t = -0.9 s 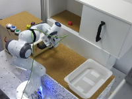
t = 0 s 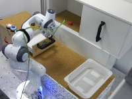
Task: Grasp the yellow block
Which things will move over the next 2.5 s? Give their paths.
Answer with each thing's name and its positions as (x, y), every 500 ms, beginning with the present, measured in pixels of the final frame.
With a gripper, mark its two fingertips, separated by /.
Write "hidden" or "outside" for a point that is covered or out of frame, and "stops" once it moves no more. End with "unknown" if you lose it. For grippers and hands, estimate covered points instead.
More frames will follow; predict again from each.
gripper: (52, 35)/(46, 30) (45, 27)/(38, 24) (38, 22)/(30, 21) (34, 22)/(26, 22) (32, 23)/(24, 23) (32, 24)/(25, 24)

